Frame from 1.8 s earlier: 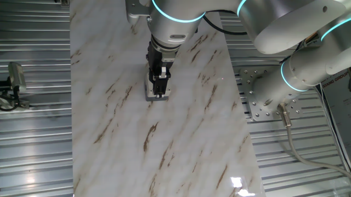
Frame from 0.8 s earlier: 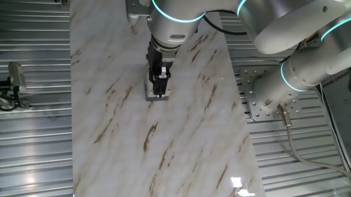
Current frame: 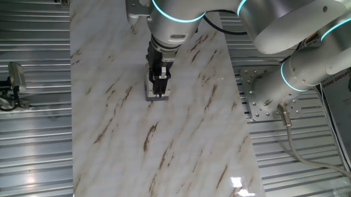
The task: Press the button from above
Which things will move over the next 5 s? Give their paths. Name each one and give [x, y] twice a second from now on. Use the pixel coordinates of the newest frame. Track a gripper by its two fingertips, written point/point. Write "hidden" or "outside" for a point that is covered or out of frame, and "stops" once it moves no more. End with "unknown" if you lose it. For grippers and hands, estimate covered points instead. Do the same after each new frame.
gripper: [155, 92]/[151, 62] [155, 87]/[152, 69] [153, 81]/[152, 77] [152, 79]/[152, 79] [153, 79]/[153, 79] [153, 81]/[152, 77] [155, 88]/[151, 69] [157, 92]/[150, 62] [158, 91]/[150, 61] [160, 87]/[151, 57] [160, 83]/[151, 54]

